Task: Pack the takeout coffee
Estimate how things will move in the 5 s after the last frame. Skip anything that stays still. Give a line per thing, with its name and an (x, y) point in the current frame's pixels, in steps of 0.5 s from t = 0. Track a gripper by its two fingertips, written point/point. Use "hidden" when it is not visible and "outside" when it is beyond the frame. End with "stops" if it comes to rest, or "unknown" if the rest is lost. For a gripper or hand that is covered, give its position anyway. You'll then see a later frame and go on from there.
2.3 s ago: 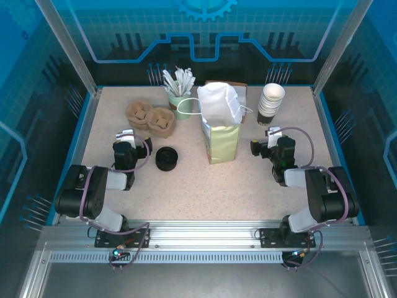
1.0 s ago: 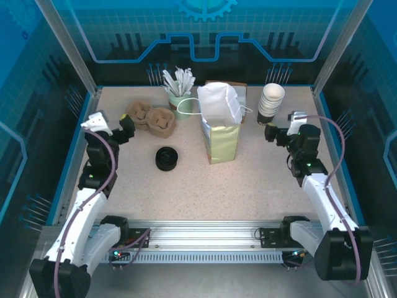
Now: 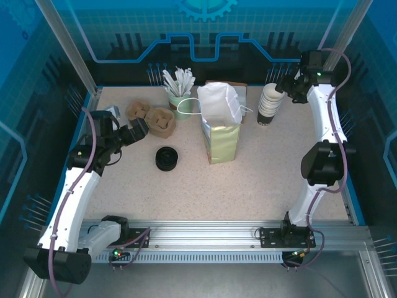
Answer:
green paper cup: (272, 97) (272, 97) (272, 96) (273, 90) (279, 89) (278, 115) (252, 163) (223, 178) (204, 183) (200, 183) (198, 181)
robot's left gripper: (123, 135)/(143, 125) (124, 135)/(144, 125) (125, 135)/(145, 125) (125, 134)/(145, 124) (129, 133)/(148, 124) (138, 141)/(157, 134) (143, 157)/(160, 149) (148, 157)/(160, 152) (152, 155)/(162, 152) stops
robot's right gripper: (280, 89)/(293, 96) (280, 91)/(289, 94) (282, 94)/(284, 95) (285, 89)/(285, 89) (297, 71)/(297, 71) (296, 114)/(296, 114) (267, 164)/(267, 164) (232, 177)/(232, 177) (215, 179)/(215, 179) (212, 177)/(212, 177) (207, 176)/(211, 175)

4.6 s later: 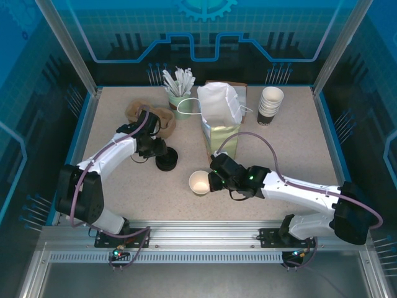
black cup lid: (166, 157) (166, 157) (166, 157) (167, 157) (170, 156) (170, 154) (169, 149) (174, 153) (181, 160) (189, 161) (191, 162)
robot's left gripper: (154, 153)/(163, 152) (153, 154)/(162, 153) (155, 154)/(163, 153) (156, 155)/(163, 154) (158, 154)/(163, 154) (159, 155)/(162, 155) (156, 149)/(159, 149) (161, 151)/(163, 151) (168, 159)/(171, 159) (175, 159)/(177, 159) (177, 158)/(180, 158)
robot's right gripper: (212, 177)/(212, 177) (206, 175)/(211, 174) (205, 172)/(215, 171) (213, 168)/(224, 167) (219, 166)/(230, 165) (222, 165)/(233, 164) (219, 166)/(229, 165) (201, 158)/(212, 157) (194, 159)/(206, 157) (193, 160)/(204, 159) (200, 160)/(202, 160)

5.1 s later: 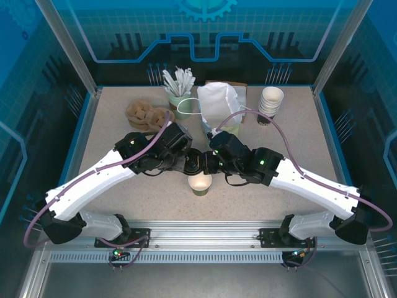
black cup lid: (192, 162) (212, 161) (246, 166) (248, 178) (245, 179) (242, 180) (239, 181) stops
robot's left gripper: (178, 157)/(182, 158) (186, 144)/(199, 149) (201, 141)/(213, 153) (218, 155)/(224, 172) (230, 174)/(230, 193) (228, 174)/(229, 189) (229, 175)/(229, 188) (229, 177)/(228, 190) (229, 180)/(228, 187) (230, 180)/(229, 184) (231, 179)/(231, 181)
robot's right gripper: (201, 160)/(203, 160) (222, 160)/(223, 160) (256, 167)/(257, 167) (258, 177)/(259, 178) (255, 178)/(255, 178) (250, 180)/(251, 180) (248, 181)/(249, 181) (247, 181)/(248, 181) (247, 181)/(248, 181) (248, 181)/(249, 181) (247, 177)/(253, 179)

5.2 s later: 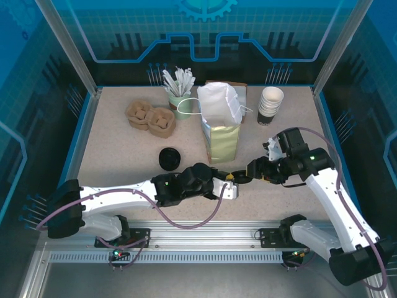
black cup lid: (239, 177) (236, 168) (222, 172) (208, 163) (201, 169) (199, 172) (199, 174) stops
robot's left gripper: (231, 178)/(231, 179) (224, 171)/(224, 172) (212, 175)/(212, 175) (199, 165)/(200, 165) (192, 169)/(192, 169) (190, 172)/(190, 172) (192, 174)/(192, 174) (190, 177)/(192, 176) (188, 179)/(190, 177) stops
robot's right gripper: (247, 173)/(257, 177) (255, 163)/(265, 165) (248, 163)/(255, 163) (236, 167)/(242, 167) (224, 172)/(230, 172) (217, 174)/(223, 175) (213, 175)/(220, 177) (209, 179)/(216, 180) (205, 178)/(213, 179) stops

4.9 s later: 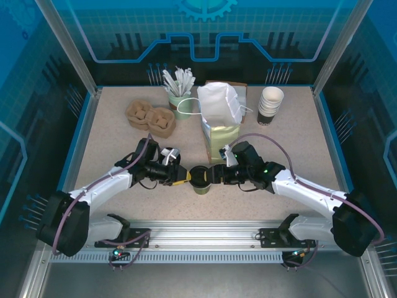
robot's left gripper: (187, 180)/(190, 178) (187, 183)/(192, 181) (184, 175)/(192, 173) (184, 175)/(194, 171) (187, 177)/(196, 174) (190, 178)/(197, 175) stops

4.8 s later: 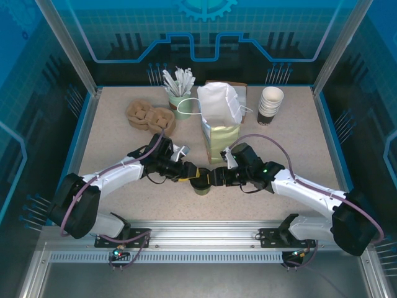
green paper cup: (201, 181) (201, 181) (201, 182) (202, 182) (202, 182) (202, 182) (202, 182) (202, 182) (201, 181) (194, 179) (179, 175)
black cup lid: (201, 178) (201, 178) (201, 179) (202, 179) (202, 179) (202, 179) (202, 179) (202, 179) (201, 178) (194, 175) (179, 172)
robot's left gripper: (192, 179)/(199, 177) (192, 179)/(198, 177) (192, 178)/(199, 177) (191, 177)/(201, 175) (186, 170)/(198, 170) (186, 170)/(205, 177) (192, 174)/(213, 184) (193, 173)/(212, 182) (193, 173)/(210, 181) (184, 171)/(202, 177) (167, 168)/(186, 172)
robot's right gripper: (209, 179)/(218, 179) (209, 179)/(217, 179) (209, 179)/(218, 179) (208, 179)/(219, 179) (208, 175)/(219, 175) (224, 161)/(236, 161) (238, 160)/(249, 162) (241, 162)/(251, 164) (244, 162)/(253, 165) stops

